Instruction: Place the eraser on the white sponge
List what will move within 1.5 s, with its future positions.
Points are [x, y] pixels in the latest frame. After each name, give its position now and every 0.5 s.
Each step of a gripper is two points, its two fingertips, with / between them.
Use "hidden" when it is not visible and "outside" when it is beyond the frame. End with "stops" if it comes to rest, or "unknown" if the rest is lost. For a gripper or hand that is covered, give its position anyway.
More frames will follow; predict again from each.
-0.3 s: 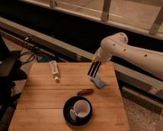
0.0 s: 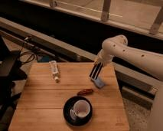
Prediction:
black eraser with white stripes: [96, 71] [97, 75] [97, 79] [98, 81]
robot's right gripper: [99, 65]/[100, 65] [100, 69]/[102, 70] [100, 74]/[102, 75] [101, 76]/[102, 77]

